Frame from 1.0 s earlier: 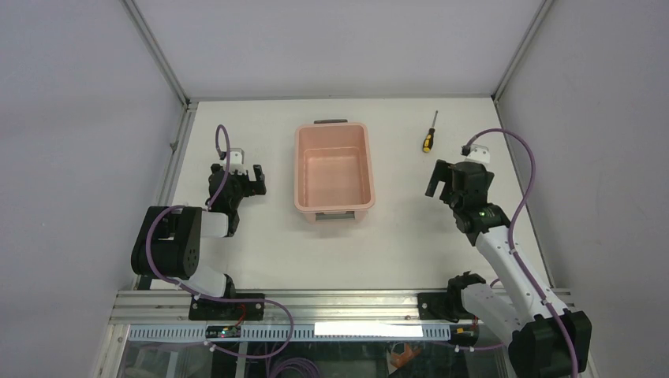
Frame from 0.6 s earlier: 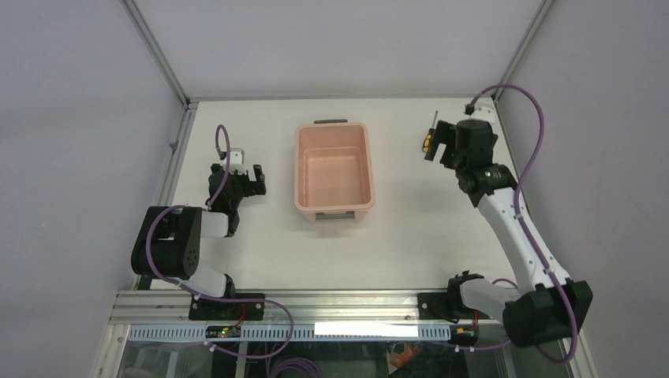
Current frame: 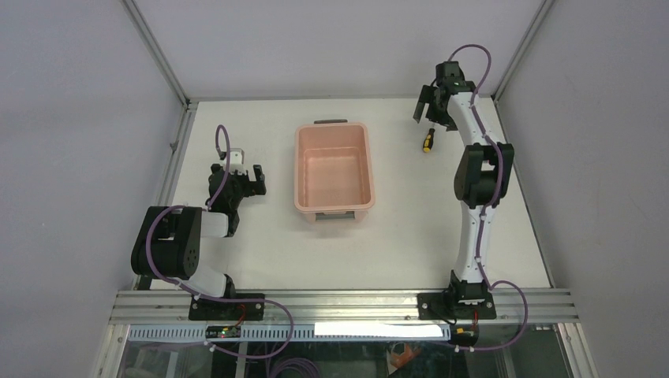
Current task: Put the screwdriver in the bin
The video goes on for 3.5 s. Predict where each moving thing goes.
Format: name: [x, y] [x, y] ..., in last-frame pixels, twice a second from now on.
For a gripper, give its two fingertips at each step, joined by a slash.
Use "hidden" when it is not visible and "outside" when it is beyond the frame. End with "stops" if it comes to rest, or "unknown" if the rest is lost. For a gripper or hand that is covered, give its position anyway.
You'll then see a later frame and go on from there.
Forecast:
yellow and black screwdriver: [431, 133] [432, 132] [440, 130] [417, 99] [349, 131] [338, 182] stops
robot's right gripper: [421, 121]/[447, 128] [426, 139]/[440, 143] [435, 140]/[438, 141] [426, 101]/[432, 101] [342, 132]/[348, 131] [336, 191]/[341, 191] [328, 197]/[346, 196] [331, 136]/[363, 133]

